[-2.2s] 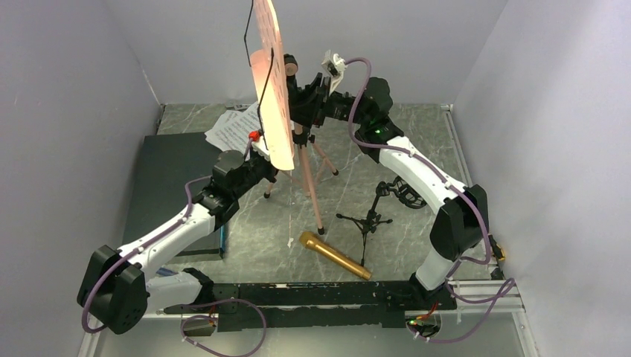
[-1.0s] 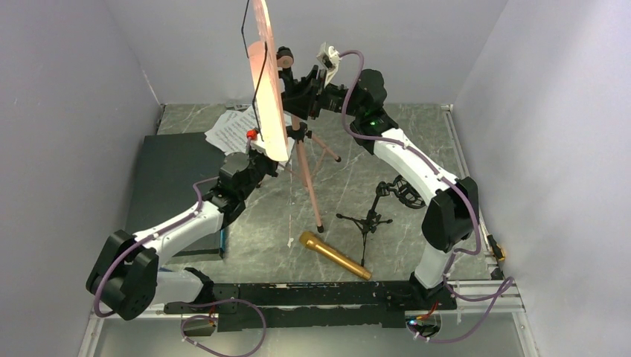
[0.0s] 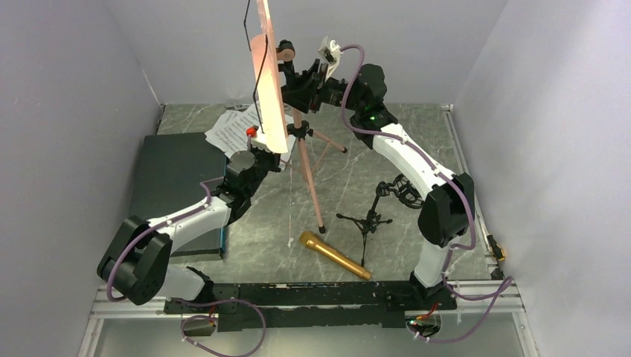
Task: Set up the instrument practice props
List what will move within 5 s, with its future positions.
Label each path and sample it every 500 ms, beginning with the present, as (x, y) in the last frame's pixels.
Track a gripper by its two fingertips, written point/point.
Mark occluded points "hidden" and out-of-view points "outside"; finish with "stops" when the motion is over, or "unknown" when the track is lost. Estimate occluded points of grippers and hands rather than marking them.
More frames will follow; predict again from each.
pink music stand: (283, 102) (282, 100) (295, 100) (334, 106) (336, 109) (339, 103) stops
robot's left gripper: (279, 143)/(280, 144) (278, 144)/(279, 144) (277, 149)/(278, 149) (266, 175)/(266, 175) (266, 175)/(270, 176) (289, 156)/(308, 169) (317, 157)/(325, 166) (321, 161)/(322, 162) (311, 168)/(312, 170) (297, 167)/(299, 169) (288, 164)/(290, 166)
robot's right gripper: (278, 93)/(280, 87) (277, 88)/(279, 82) (286, 93)/(288, 88) (328, 75)/(330, 69) (328, 83)/(330, 76) (327, 88)/(328, 81) (327, 89)/(327, 83) (328, 90)/(328, 83) (321, 97)/(321, 90) (316, 98)/(316, 91) (314, 98)/(314, 91)

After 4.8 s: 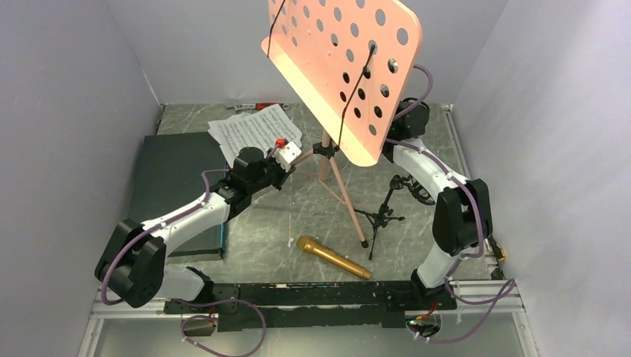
pink music stand: (337, 101) (333, 98) (331, 95) (334, 91) (336, 89) (334, 88) (324, 85) (321, 85) stops
robot's right gripper: (315, 97)/(315, 90) (311, 98)/(312, 92) (310, 94)/(311, 88) (310, 88)/(311, 82) (316, 84)/(316, 79) (320, 89)/(322, 79) (331, 104)/(336, 85) (352, 111)/(369, 94) (376, 151)/(400, 123) (372, 131)/(393, 103) (375, 99)/(393, 88)

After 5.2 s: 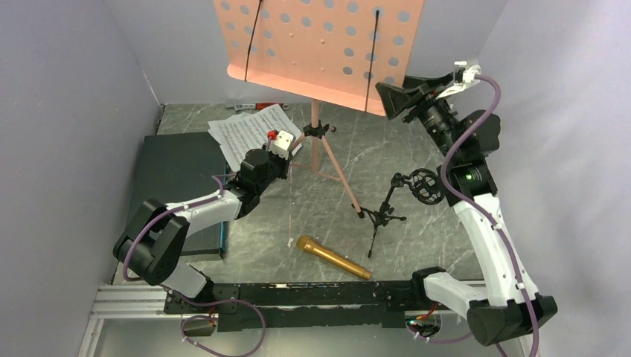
robot's left gripper: (287, 153)/(291, 155) (287, 153)/(292, 155) (287, 153)/(292, 155) (284, 155)/(296, 161) (277, 149)/(300, 160) (264, 162)/(288, 167) (247, 181)/(268, 176) (238, 183)/(255, 173) (216, 165)/(227, 155) (221, 154)/(225, 150) (223, 151)/(223, 151)
robot's right gripper: (379, 82)/(400, 75) (385, 74)/(408, 73) (403, 90)/(429, 91) (387, 116)/(410, 112) (374, 127)/(396, 119) (365, 135)/(386, 126) (360, 142)/(380, 134) (358, 149)/(377, 142) (351, 153)/(367, 146) stops

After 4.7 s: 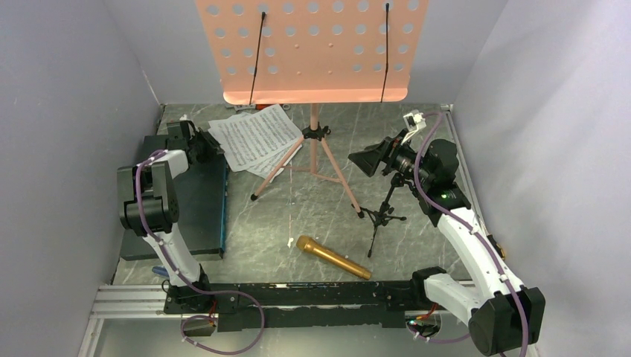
sheet music page: (256, 137) (255, 141) (253, 146) (253, 146) (253, 146) (253, 146) (240, 147) (221, 151) (226, 159) (247, 165) (265, 188)
robot's left gripper: (223, 151)/(223, 151) (224, 154)/(224, 154) (219, 159)/(219, 159) (211, 187)/(224, 175) (216, 164)/(228, 154) (223, 153)/(223, 153) (218, 148)/(218, 148) (207, 150)/(207, 150) (213, 155)/(213, 155) (225, 162)/(225, 162) (240, 184)/(240, 184)
robot's right gripper: (350, 154)/(366, 148) (351, 155)/(366, 149) (350, 155)/(365, 149) (348, 151)/(362, 146) (348, 151)/(362, 145) (349, 152)/(363, 146) (349, 155)/(364, 148) (348, 157)/(362, 148) (346, 161)/(358, 149) (344, 168)/(354, 152) (334, 180)/(340, 158)

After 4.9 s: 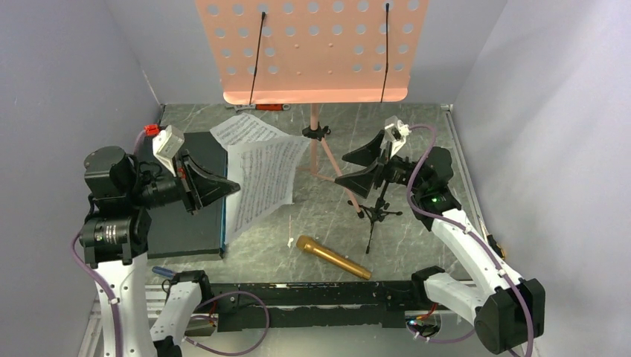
sheet music page: (262, 186) (290, 197) (289, 208) (296, 213) (302, 206) (306, 199) (305, 192) (302, 189) (299, 171) (298, 169) (297, 164)
robot's left gripper: (239, 183)/(239, 183) (263, 185)/(263, 185) (278, 200)/(278, 200) (287, 205)/(287, 205) (280, 185)/(286, 200) (246, 170)/(267, 194) (268, 178)/(285, 197) (293, 189)/(293, 189) (290, 184)/(290, 184) (286, 175)/(292, 194) (291, 173)/(295, 189)
robot's right gripper: (335, 179)/(342, 158) (322, 194)/(327, 168) (315, 192)/(320, 166) (302, 204)/(301, 182) (302, 194)/(302, 194) (315, 178)/(315, 178) (316, 174)/(316, 174) (317, 168)/(317, 168) (314, 174)/(320, 158) (314, 173)/(315, 173) (316, 173)/(316, 172)

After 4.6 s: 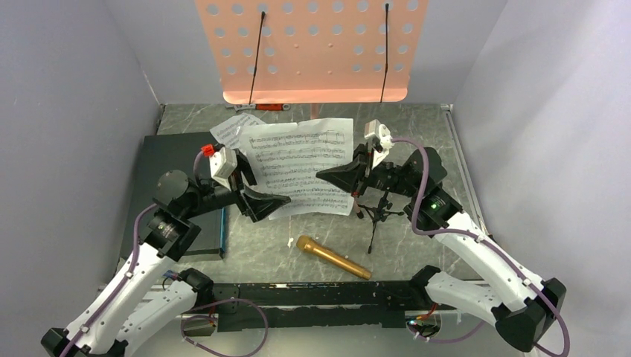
sheet music page: (298, 168) (297, 163) (296, 157) (295, 133) (295, 107) (296, 81) (299, 75) (300, 68) (298, 61) (297, 55) (298, 51)
robot's left gripper: (283, 174)/(290, 197) (296, 178)/(297, 183) (293, 176)/(293, 176) (292, 152)/(292, 152) (289, 120)/(289, 120) (293, 106)/(293, 106) (294, 104)/(294, 104) (300, 91)/(300, 91) (299, 79)/(299, 79) (301, 66)/(301, 66) (301, 56)/(301, 56)
robot's right gripper: (316, 172)/(316, 172) (316, 173)/(316, 173) (317, 170)/(324, 155) (330, 152)/(346, 128) (368, 107)/(396, 93) (375, 84)/(404, 76) (390, 85)/(411, 75) (385, 73)/(399, 65) (382, 60)/(392, 54) (383, 49)/(391, 45) (386, 47)/(386, 46)

